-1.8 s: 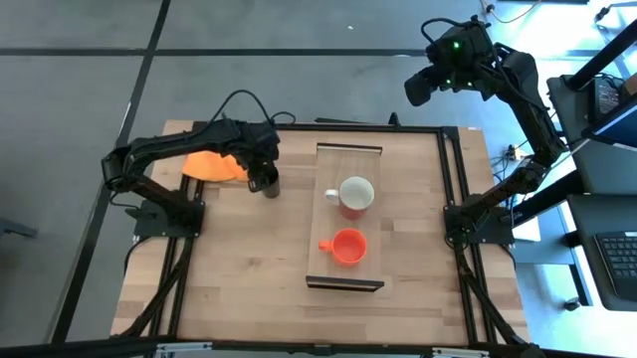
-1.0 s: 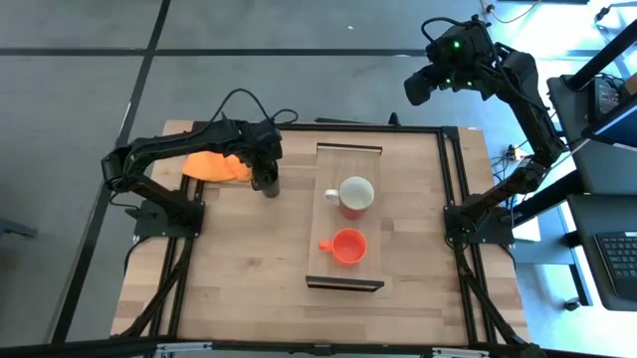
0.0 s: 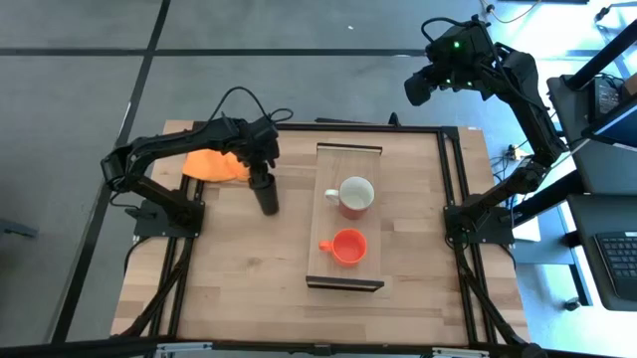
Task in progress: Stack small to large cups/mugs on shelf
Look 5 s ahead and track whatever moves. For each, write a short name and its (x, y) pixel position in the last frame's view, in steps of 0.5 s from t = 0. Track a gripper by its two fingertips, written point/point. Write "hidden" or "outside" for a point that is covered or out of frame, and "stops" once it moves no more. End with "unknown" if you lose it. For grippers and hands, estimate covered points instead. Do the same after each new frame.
dark gray tall cup: (266, 195) (267, 200) (269, 206) (271, 211) (271, 211) (271, 211) (271, 211) (273, 209) (277, 197) (297, 154) (320, 128)
robot's left gripper: (266, 167)/(267, 171) (267, 169)/(268, 173) (266, 175)/(267, 180) (266, 186)/(266, 191) (267, 191)/(268, 199) (271, 193)/(272, 201) (272, 195)/(273, 203) (272, 198)/(273, 199) (277, 185)/(277, 185) (279, 129)/(279, 129) (310, 112)/(310, 112)
robot's right gripper: (414, 75)/(423, 69) (414, 75)/(423, 69) (414, 75)/(423, 70) (416, 74)/(425, 69) (417, 77)/(426, 71) (417, 77)/(426, 71) (417, 77)/(426, 71) (417, 77)/(426, 71) (417, 77)/(426, 71) (422, 89)/(431, 84) (423, 92)/(432, 87)

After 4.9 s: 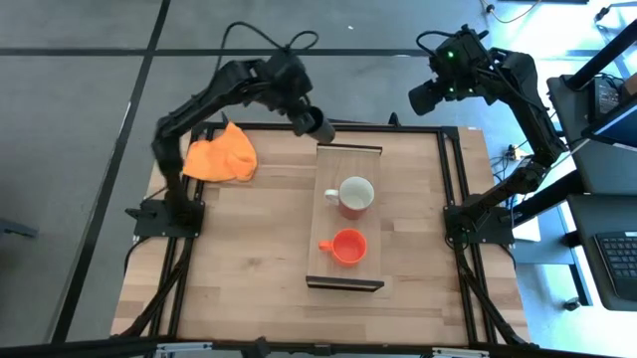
dark gray tall cup: (318, 125) (327, 137) (335, 148) (340, 149) (345, 150) (347, 154) (347, 157) (348, 158) stops
robot's left gripper: (308, 111)/(308, 111) (317, 123)/(317, 123) (329, 129)/(329, 129) (335, 135)/(335, 135) (338, 131)/(338, 131) (339, 135)/(339, 135) (342, 138)/(342, 138) (344, 142)/(344, 142) (345, 140)/(346, 141) (350, 138)/(350, 139) (353, 139)/(354, 142)
robot's right gripper: (422, 91)/(432, 86) (427, 88)/(437, 84) (408, 98)/(417, 94) (389, 129)/(392, 127) (386, 154)/(386, 154) (367, 161)/(367, 161) stops

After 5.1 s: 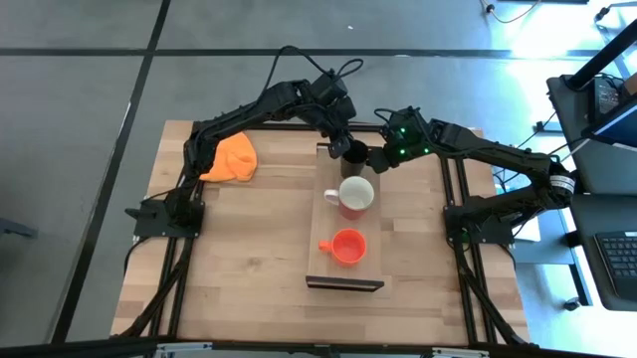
robot's left gripper: (353, 139)/(354, 142) (354, 137)/(355, 140) (352, 127)/(353, 130) (344, 125)/(345, 128) (331, 144)/(333, 147) (341, 150)/(342, 153) (331, 146)/(332, 149) (321, 135)/(322, 138) (331, 158)/(332, 162) (305, 154)/(305, 158) (253, 149)/(253, 153)
robot's right gripper: (366, 164)/(366, 164) (367, 165)/(367, 165) (367, 162)/(367, 162) (394, 147)/(394, 147) (397, 147)/(397, 147) (397, 147)/(397, 147) (398, 145)/(398, 145) (384, 156)/(384, 156) (371, 172)/(371, 172) (416, 175)/(416, 175) (458, 179)/(458, 178)

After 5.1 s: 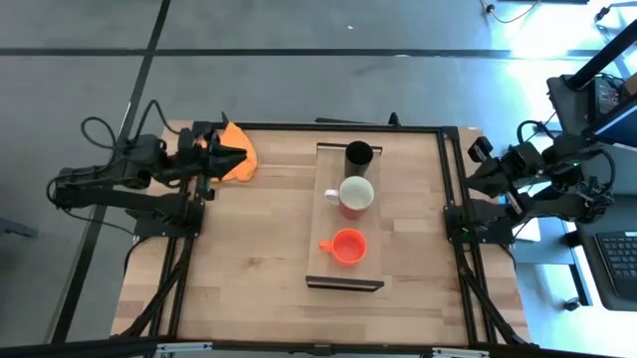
robot's left gripper: (247, 151)/(247, 154) (234, 157)/(234, 161) (235, 164)/(235, 167) (241, 168)/(241, 172) (249, 178)/(250, 181) (250, 177)/(251, 180) (249, 181)/(250, 183) (247, 186)/(249, 189) stops
robot's right gripper: (461, 183)/(461, 183) (441, 193)/(441, 193) (437, 198)/(437, 198) (428, 204)/(427, 204) (415, 210)/(415, 209) (408, 215)/(408, 214) (405, 220)/(404, 220) stops

